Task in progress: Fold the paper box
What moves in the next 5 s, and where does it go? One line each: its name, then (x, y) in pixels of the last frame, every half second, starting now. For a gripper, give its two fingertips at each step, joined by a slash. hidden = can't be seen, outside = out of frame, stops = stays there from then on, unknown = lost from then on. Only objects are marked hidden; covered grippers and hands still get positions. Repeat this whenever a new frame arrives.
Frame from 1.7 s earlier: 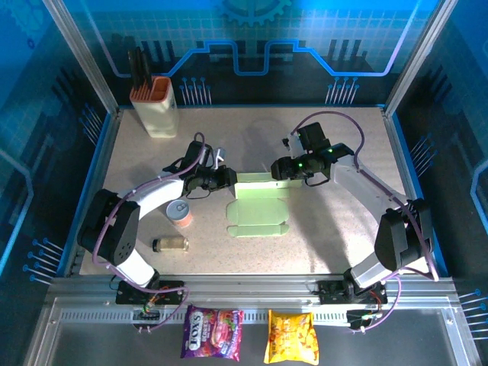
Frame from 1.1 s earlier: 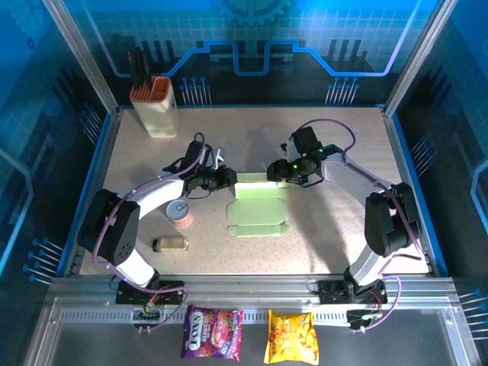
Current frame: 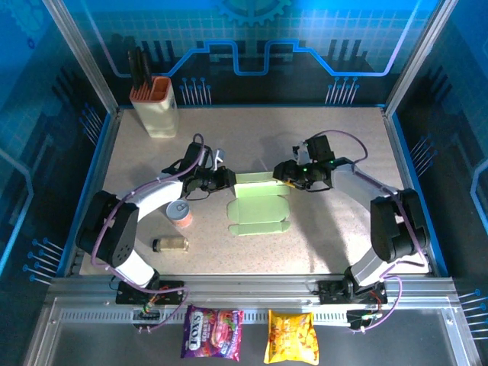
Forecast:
robot's left gripper: (233, 183)/(236, 181) (227, 183)/(231, 181) (226, 182)/(230, 181) (227, 182)/(230, 180) (227, 182)/(231, 181) (227, 183)/(231, 181) (227, 183)/(231, 181) (227, 183)/(231, 181) (227, 183)/(231, 181) (228, 188)/(233, 186) (214, 196)/(227, 192)
robot's right gripper: (273, 176)/(283, 181) (283, 185)/(295, 191) (279, 179)/(288, 185) (272, 178)/(277, 181) (268, 186)/(271, 187) (270, 187)/(275, 190) (286, 184)/(296, 186) (289, 183)/(298, 182) (284, 190)/(285, 189) (277, 193)/(277, 193) (269, 188)/(270, 188)

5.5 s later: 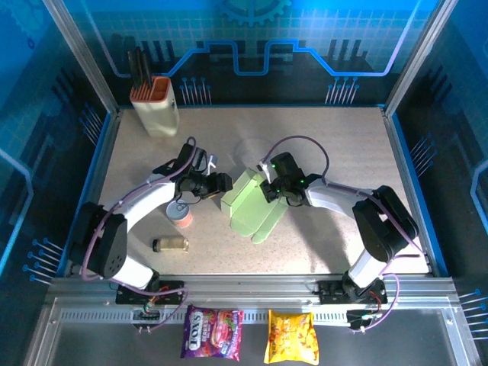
robot's right gripper: (264, 187)/(264, 186) (250, 186)/(251, 185) (247, 190)/(248, 189) (245, 196)/(250, 192) (242, 193)/(246, 190) (239, 198)/(244, 194) (256, 188)/(262, 181) (249, 181)/(254, 172) (245, 181)/(246, 168) (242, 185)/(241, 172) (240, 185)/(239, 176)

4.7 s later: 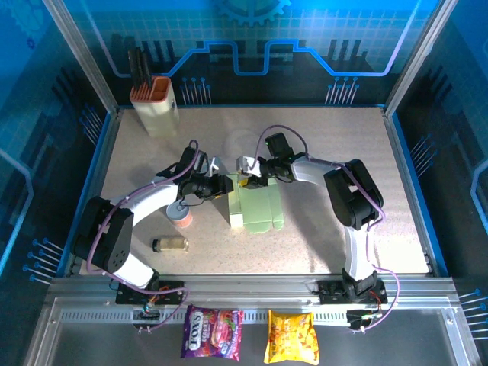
light green paper box: (254, 202) (254, 202) (254, 201) (254, 200) (253, 203) (253, 213) (252, 220) (253, 220) stops
robot's left gripper: (227, 192)/(234, 189) (224, 192)/(231, 189) (225, 193)/(230, 190) (225, 193)/(229, 189) (220, 195)/(228, 190) (224, 196)/(230, 191) (232, 198)/(238, 196) stops
robot's right gripper: (240, 184)/(239, 175) (239, 187)/(238, 176) (237, 185)/(236, 175) (236, 186)/(235, 180) (234, 200)/(233, 194) (231, 216)/(231, 209) (252, 198)/(255, 189) (255, 189)/(259, 184) (253, 191)/(253, 191) (254, 194)/(262, 188) (257, 192)/(257, 192)

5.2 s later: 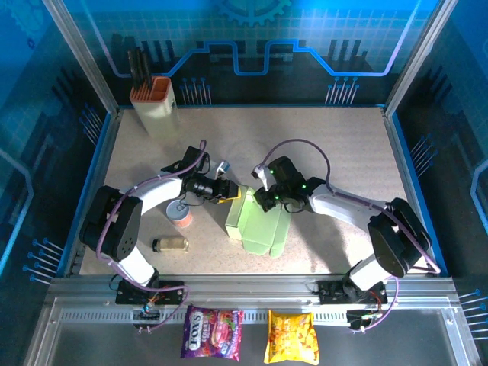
light green paper box: (258, 220) (262, 220) (261, 220) (262, 220) (262, 219) (262, 217) (263, 215) (262, 219) (256, 224) (252, 226) (248, 226)
robot's right gripper: (257, 196)/(257, 196) (253, 200)/(253, 200) (253, 203)/(259, 197) (262, 194)/(263, 181) (251, 191)/(250, 179) (249, 194)/(246, 184) (246, 196)/(243, 184) (242, 196)/(241, 192) (247, 193)/(248, 193) (243, 201)/(248, 197) (240, 204)/(245, 200)

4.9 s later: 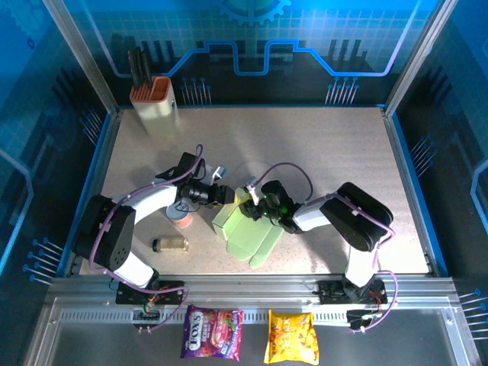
light green paper box: (249, 226) (246, 225) (245, 225) (249, 227) (249, 228) (249, 228) (249, 228) (249, 228) (251, 228) (252, 222) (253, 209)
robot's left gripper: (229, 203)/(237, 201) (231, 200)/(238, 198) (233, 199)/(242, 197) (233, 203)/(244, 201) (229, 198)/(241, 195) (233, 189)/(253, 190) (233, 198)/(252, 203) (238, 198)/(254, 202) (240, 200)/(250, 202) (239, 197)/(249, 199) (231, 185)/(240, 182)
robot's right gripper: (240, 204)/(246, 199) (243, 200)/(244, 200) (244, 198)/(245, 197) (243, 206)/(250, 200) (257, 208)/(266, 202) (272, 197)/(282, 192) (275, 200)/(285, 195) (276, 204)/(286, 199) (276, 204)/(286, 199) (278, 204)/(288, 199) (283, 199)/(297, 195)

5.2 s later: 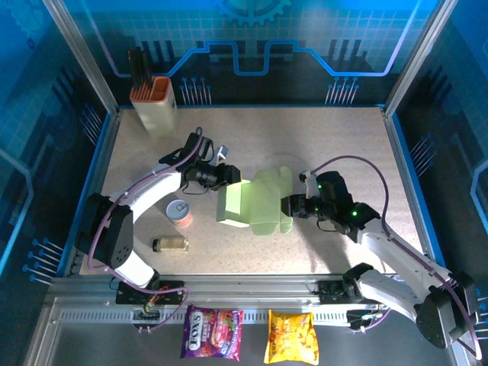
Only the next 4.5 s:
light green paper box: (255, 203) (260, 205) (265, 209) (266, 212) (265, 214) (265, 214) (265, 216) (266, 211) (268, 205) (262, 197)
robot's left gripper: (233, 184)/(241, 181) (234, 188)/(243, 183) (226, 194)/(240, 190) (248, 193)/(252, 192) (252, 198)/(253, 198) (253, 200)/(254, 200) (253, 204)/(253, 204) (253, 205)/(253, 205) (244, 195)/(252, 195) (222, 184)/(236, 184)
robot's right gripper: (282, 202)/(294, 201) (285, 200)/(285, 200) (286, 199)/(287, 198) (285, 200)/(285, 200) (283, 201)/(284, 201) (284, 201)/(284, 201) (283, 203)/(284, 203) (284, 203)/(284, 203) (284, 193)/(284, 193) (270, 180)/(271, 179)

